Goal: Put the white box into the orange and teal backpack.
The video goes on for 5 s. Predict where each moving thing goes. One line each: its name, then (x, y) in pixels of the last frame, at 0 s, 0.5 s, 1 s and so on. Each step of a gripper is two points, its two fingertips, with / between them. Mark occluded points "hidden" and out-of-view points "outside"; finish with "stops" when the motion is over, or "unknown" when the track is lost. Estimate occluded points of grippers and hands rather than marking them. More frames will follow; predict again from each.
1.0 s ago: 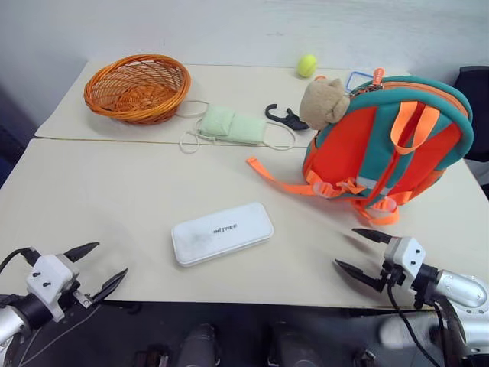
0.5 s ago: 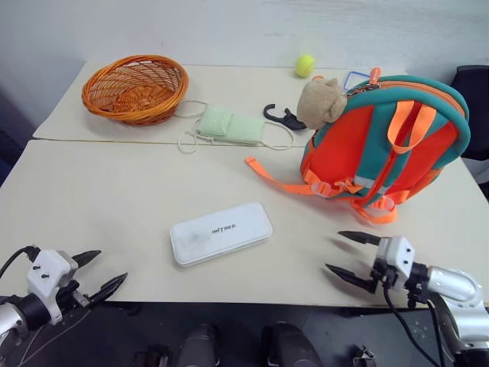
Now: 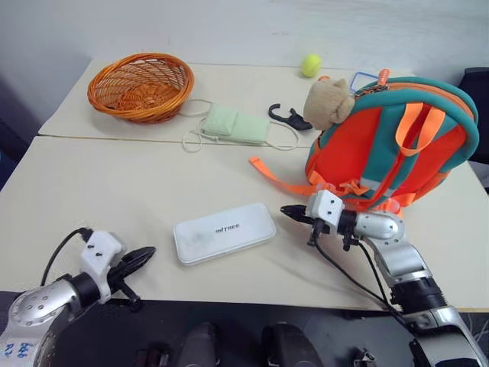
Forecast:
white box: (222, 234) (229, 236) (238, 237) (242, 238) (242, 235) (238, 223) (233, 210) (214, 197) (201, 215) (143, 171) (127, 155)
orange and teal backpack: (388, 142) (388, 142) (388, 142) (388, 142) (388, 142) (388, 142) (388, 142) (388, 142) (388, 142) (369, 146) (327, 164)
beige plush bear keychain: (325, 103) (325, 103) (325, 103) (325, 103) (325, 103) (325, 103) (325, 103) (325, 103) (325, 103) (299, 97) (251, 128)
left gripper: (154, 248)/(156, 250) (172, 240)/(173, 243) (186, 233)/(186, 236) (182, 227)/(180, 230) (204, 230)/(194, 236) (211, 223)/(202, 226) (218, 217)/(210, 216) (205, 211)/(197, 204) (193, 229)/(184, 219) (143, 188)/(135, 184) (129, 175)/(121, 171)
right gripper: (280, 210)/(281, 207) (283, 229)/(284, 227) (290, 242)/(291, 240) (298, 240)/(299, 238) (299, 234)/(301, 231) (313, 241)/(318, 233) (327, 247)/(335, 235) (389, 252)/(417, 237) (371, 185)/(403, 166) (305, 175)/(322, 167) (274, 197)/(285, 190)

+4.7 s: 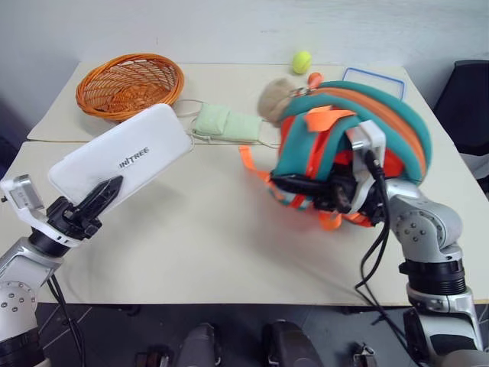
white box: (121, 158) (131, 153) (148, 154) (174, 163) (200, 171) (269, 164) hidden hidden hidden hidden hidden
orange and teal backpack: (349, 151) (311, 172) (289, 184) (290, 182) (290, 181) (291, 180) (289, 180) (288, 180) (285, 181) (283, 179) (269, 172)
beige plush bear keychain: (278, 101) (233, 147) (208, 179) (214, 190) (219, 202) (221, 204) (221, 204) (235, 205) (249, 204) (238, 196) (181, 187)
left gripper: (123, 176)/(115, 174) (134, 175)/(124, 169) (148, 178)/(139, 168) (170, 186)/(162, 172) (191, 195)/(184, 177) (262, 178)/(255, 159) (239, 189)/(233, 162) (212, 225)/(206, 180) (239, 224)/(229, 192) (223, 202)/(218, 189) (167, 189)/(164, 183)
right gripper: (270, 179)/(283, 173) (276, 209)/(287, 202) (279, 226)/(288, 218) (275, 223)/(283, 216) (271, 219)/(279, 213) (266, 219)/(274, 213) (263, 219)/(271, 214) (262, 218)/(271, 212) (261, 218)/(270, 213) (259, 217)/(268, 212) (258, 208)/(266, 203)

